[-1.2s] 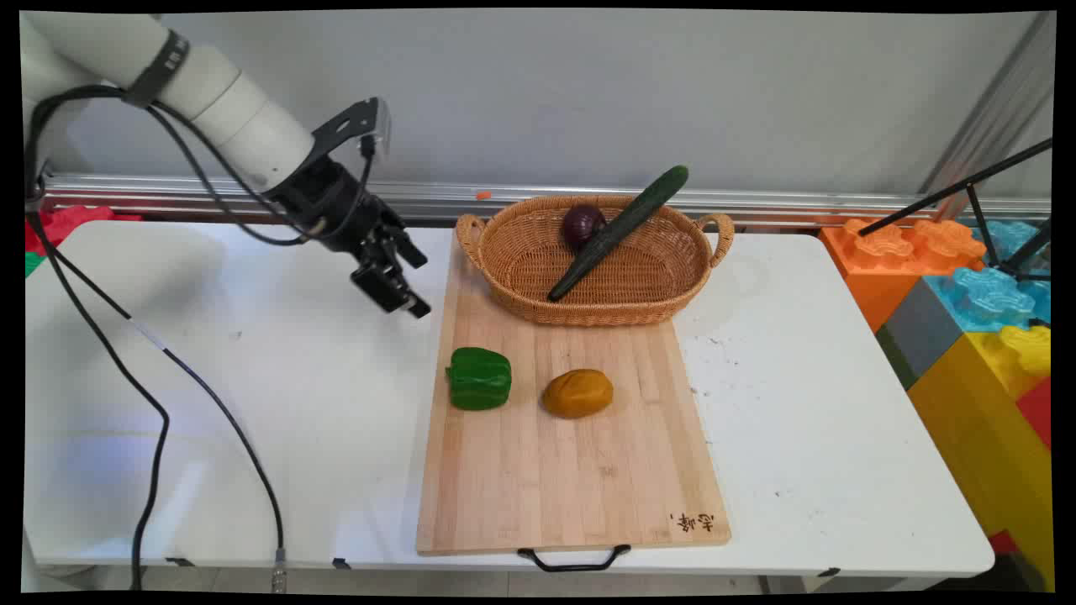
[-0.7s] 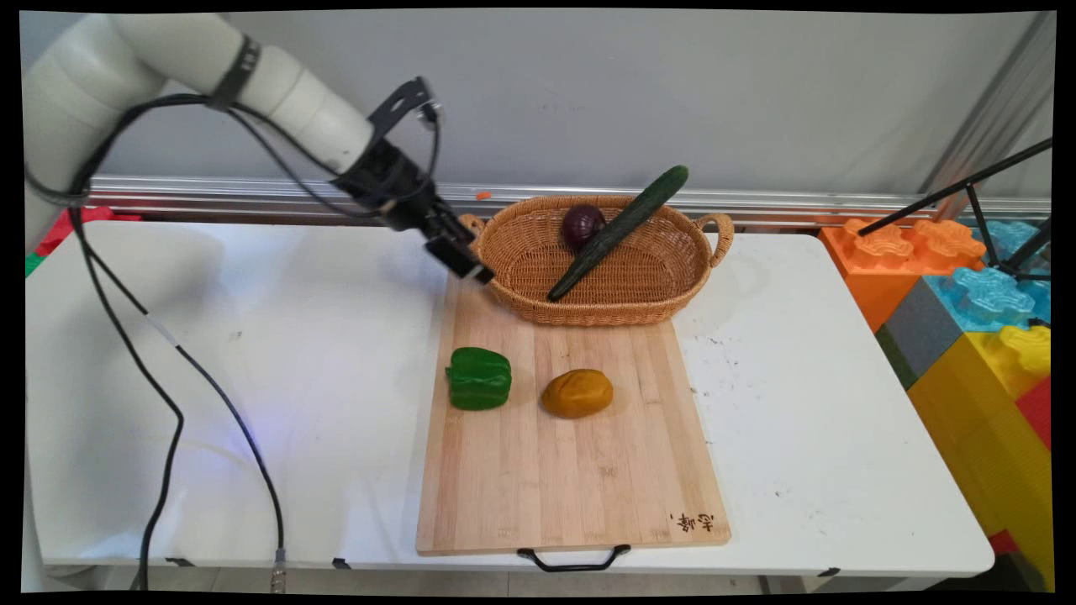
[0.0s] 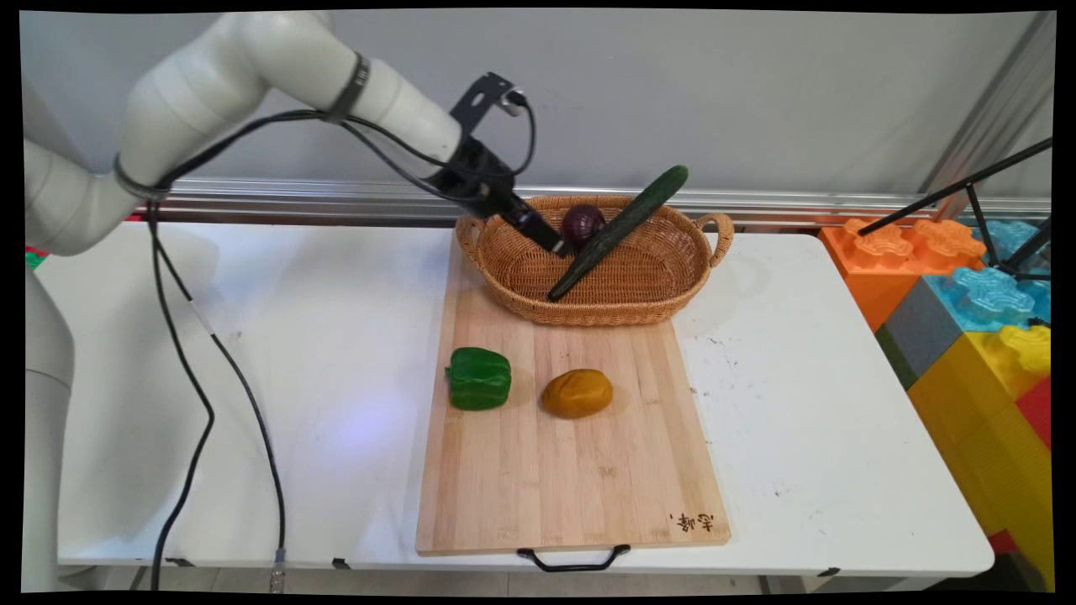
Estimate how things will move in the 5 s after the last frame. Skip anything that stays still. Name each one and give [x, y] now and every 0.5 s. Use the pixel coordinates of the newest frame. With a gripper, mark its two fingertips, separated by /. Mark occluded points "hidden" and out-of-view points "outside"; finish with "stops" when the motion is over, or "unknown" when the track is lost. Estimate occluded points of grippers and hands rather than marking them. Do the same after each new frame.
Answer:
long green cucumber: [620, 229] [620, 229] [622, 229] [623, 230] [626, 230] [630, 220] [642, 201] [669, 219] [666, 294] [598, 390] [562, 449]
black robot gripper: [565, 252]/[555, 237] [600, 255]/[593, 242] [605, 263]/[597, 247] [609, 270]/[599, 251] [612, 271]/[603, 254] [614, 260]/[607, 246] [617, 246]/[611, 230] [625, 268]/[621, 250] [593, 339]/[598, 315] [508, 419]/[518, 392] [468, 469]/[483, 439]

